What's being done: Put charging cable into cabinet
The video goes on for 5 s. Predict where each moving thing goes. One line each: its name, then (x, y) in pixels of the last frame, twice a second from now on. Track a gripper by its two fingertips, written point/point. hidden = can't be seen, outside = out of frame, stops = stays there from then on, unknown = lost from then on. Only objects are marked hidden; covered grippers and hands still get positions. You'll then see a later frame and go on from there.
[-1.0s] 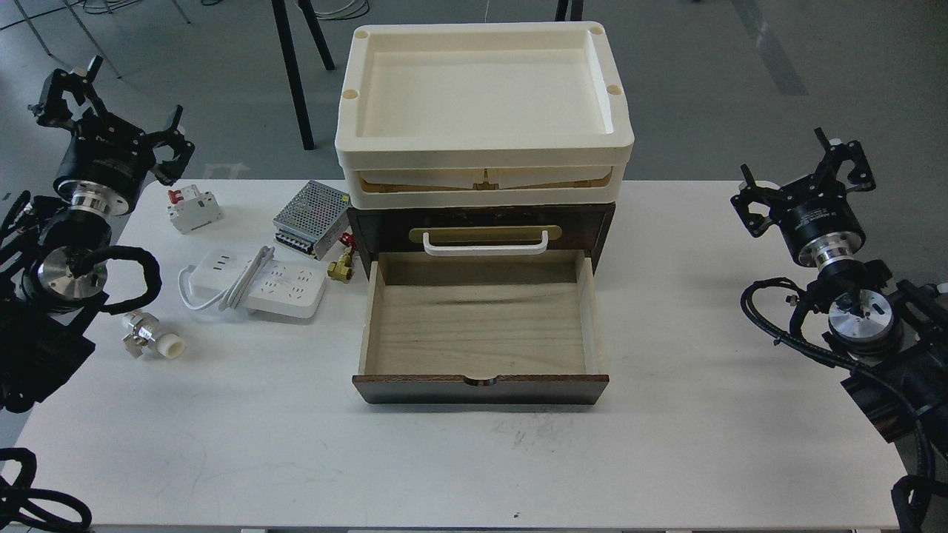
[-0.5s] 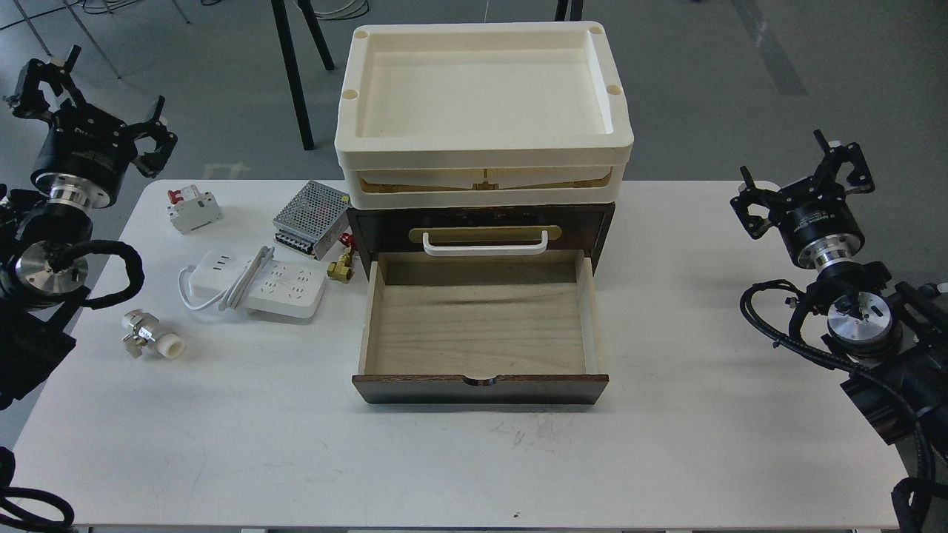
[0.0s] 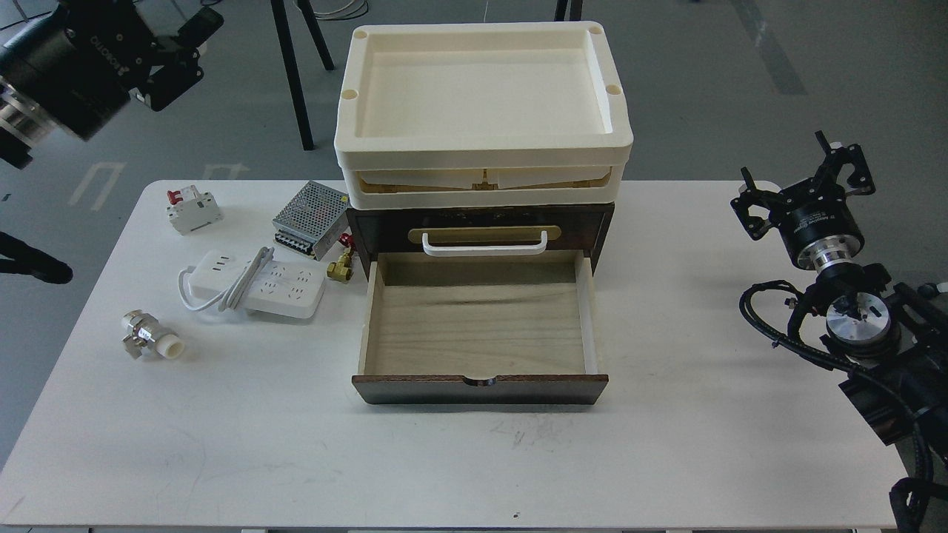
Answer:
white power strip with bundled cable: (258, 283) (258, 283) (258, 283) (258, 283) (259, 271) (183, 112) (412, 26) (608, 292) (555, 371) (493, 329) (469, 321)
robot's left gripper: outside/(223, 43) (288, 240)/(241, 222) (277, 277)/(236, 269) (259, 275)/(256, 274) (246, 255)/(246, 255) (157, 70)/(156, 70) outside (641, 298)/(640, 296) (548, 338)/(546, 336) (480, 310)/(477, 308) (461, 299)/(454, 296)

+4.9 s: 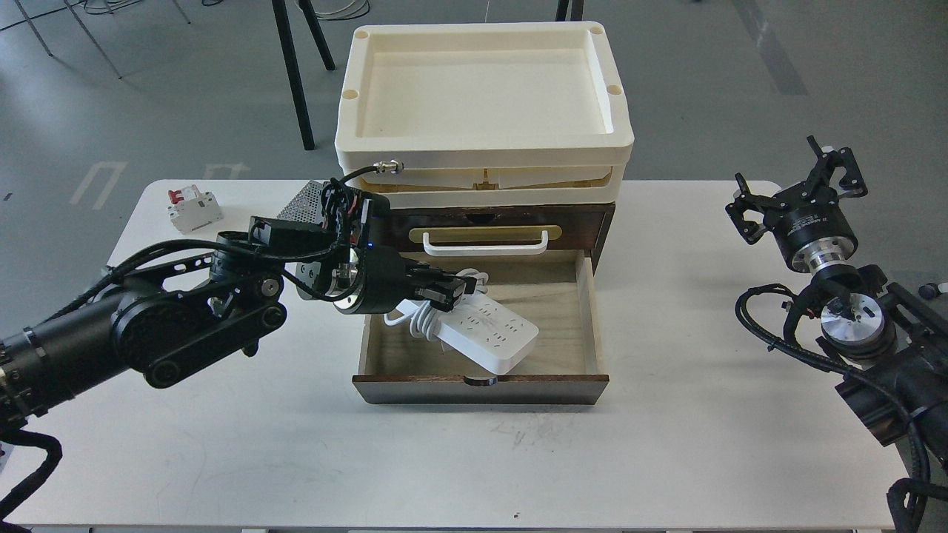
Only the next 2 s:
robot's left gripper: (461, 295)/(455, 293) (467, 298)/(457, 294) (493, 272)/(449, 265) outside/(466, 21) outside

